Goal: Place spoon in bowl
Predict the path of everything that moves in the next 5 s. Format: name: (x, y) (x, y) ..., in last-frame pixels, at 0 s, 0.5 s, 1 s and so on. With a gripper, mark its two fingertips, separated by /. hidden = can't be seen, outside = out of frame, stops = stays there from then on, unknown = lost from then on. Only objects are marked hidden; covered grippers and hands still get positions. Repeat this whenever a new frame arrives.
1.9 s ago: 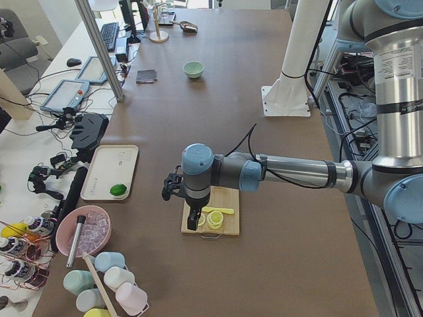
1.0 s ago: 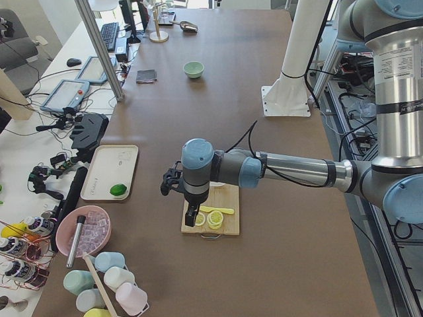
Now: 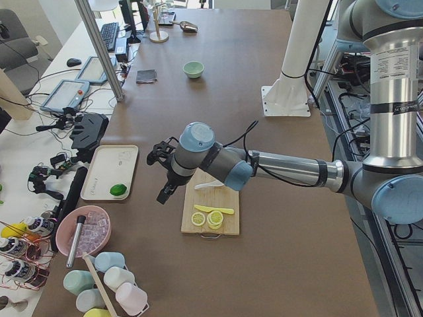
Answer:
green bowl: (194, 69) (194, 69) (194, 70) (195, 71) (195, 73) (199, 80) (203, 91) (205, 97) stops
robot's left gripper: (162, 201)/(177, 183) (162, 197)/(176, 179) (164, 192)/(176, 175) (164, 192)/(177, 175) (164, 192)/(177, 174) (164, 191)/(177, 174) (164, 191)/(177, 173) (168, 189)/(178, 171) (186, 184)/(187, 165) (199, 188)/(196, 171) (207, 189)/(205, 176)
robot's right gripper: (202, 11)/(200, 6) (193, 37)/(194, 31) (193, 57)/(197, 51) (198, 67)/(201, 61) (199, 70)/(200, 69) (199, 77)/(199, 77) (208, 92)/(208, 92) (202, 91)/(205, 86) (190, 66)/(193, 60) (188, 41)/(189, 35) (189, 33)/(190, 28)

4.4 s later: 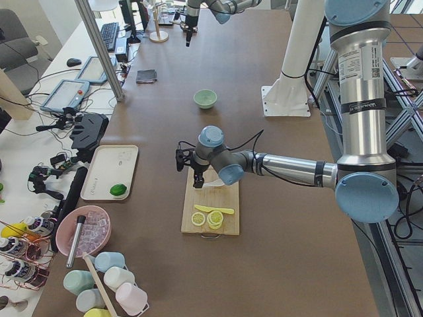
white spoon: (210, 184) (208, 179) (207, 173) (206, 168) (205, 142) (203, 117) (202, 98) hidden hidden (200, 100) (200, 100)
robot's left gripper: (196, 187)/(194, 169) (206, 189)/(204, 175) (208, 190)/(207, 183) (203, 173)/(202, 170) (193, 126)/(193, 123) (199, 102)/(199, 100) (201, 101)/(199, 94) (196, 117)/(194, 103) (186, 158)/(190, 143) (180, 204)/(190, 184) (176, 229)/(187, 206)
robot's right gripper: (187, 47)/(189, 41) (189, 34)/(190, 29) (189, 33)/(190, 27) (190, 33)/(190, 27) (192, 32)/(192, 26) (195, 28)/(195, 23) (197, 27)/(197, 21) (203, 22)/(202, 17) (210, 7)/(208, 2) (215, 3)/outside (216, 4)/outside

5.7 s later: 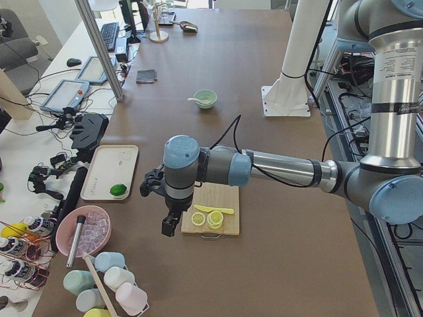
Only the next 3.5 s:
robot's left gripper: (171, 234)/(184, 212) (171, 231)/(184, 209) (175, 230)/(188, 208) (179, 228)/(191, 206) stops

